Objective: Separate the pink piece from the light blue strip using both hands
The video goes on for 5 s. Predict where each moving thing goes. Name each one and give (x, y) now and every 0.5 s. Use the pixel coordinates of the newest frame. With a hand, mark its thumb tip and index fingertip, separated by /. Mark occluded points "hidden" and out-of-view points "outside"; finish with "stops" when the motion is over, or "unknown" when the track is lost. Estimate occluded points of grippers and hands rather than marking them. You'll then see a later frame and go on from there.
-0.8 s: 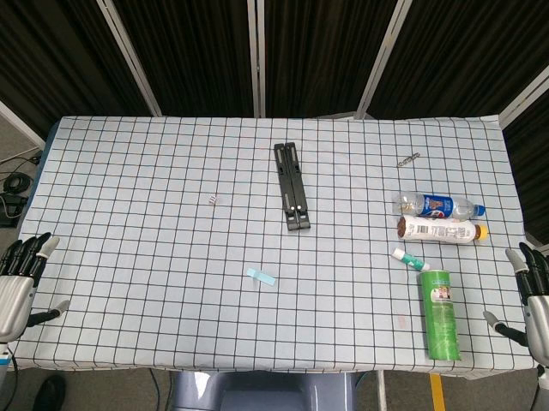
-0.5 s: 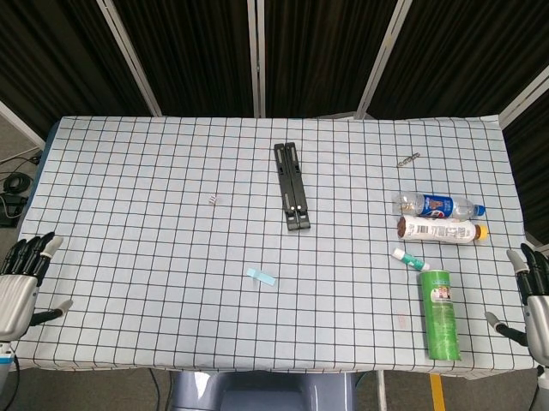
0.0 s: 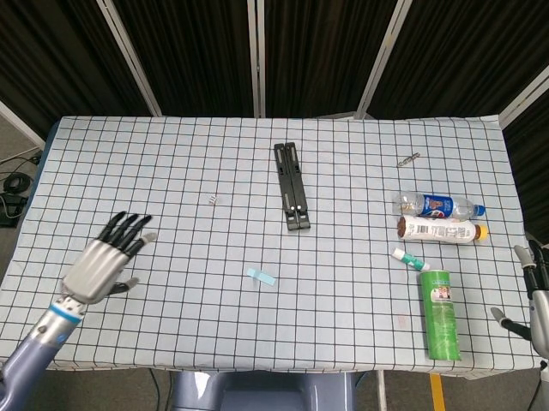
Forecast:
light blue strip: (261, 277) (261, 277) hidden hidden (261, 277) (264, 276) (268, 276) hidden (280, 230) (299, 225) (306, 231)
left hand: (137, 280)/(156, 235) (225, 254)/(243, 235) (262, 273)/(280, 255) (262, 274)/(278, 259) (264, 275)/(276, 264) (265, 276)/(274, 269) (269, 269)/(276, 263) (273, 249)/(282, 240) (280, 228)/(291, 214) (302, 223)/(312, 205) (309, 229)/(322, 208)
right hand: (492, 309)/(516, 247) (503, 307)/(528, 244) (508, 306)/(536, 245) (511, 305)/(540, 245) (512, 305)/(542, 244) (513, 305)/(542, 244) (501, 303)/(528, 242) (455, 293)/(466, 234) (377, 277)/(370, 225) (329, 257)/(327, 223) (326, 248)/(325, 218)

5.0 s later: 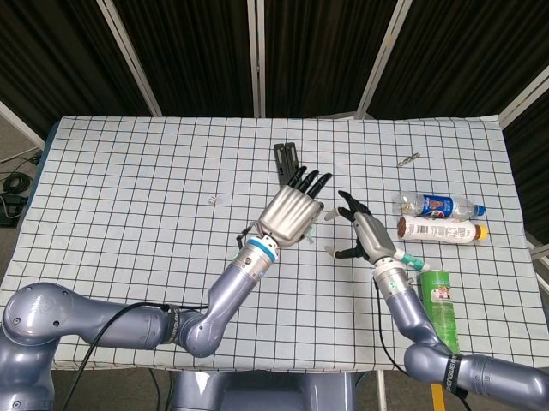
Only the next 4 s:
light blue strip: (306, 231) (311, 231) (314, 230) (316, 230) (319, 231) (321, 231) (307, 214) (271, 210) (207, 284)
pink strip: hidden hidden hidden hidden hidden (331, 235) (339, 239) (350, 247) (352, 255)
left hand: (309, 229)/(322, 208) (311, 231)/(324, 210) (313, 232)/(326, 211) (315, 233)/(329, 210) (318, 234)/(332, 211) (319, 233)/(333, 211) (302, 217)/(313, 197) (265, 205)/(273, 179) (205, 235)/(220, 174)
right hand: (326, 248)/(325, 218) (324, 245)/(323, 224) (321, 241)/(321, 228) (319, 240)/(321, 228) (322, 240)/(323, 228) (325, 240)/(326, 229) (335, 243)/(335, 234) (353, 247)/(353, 230) (380, 254)/(383, 193)

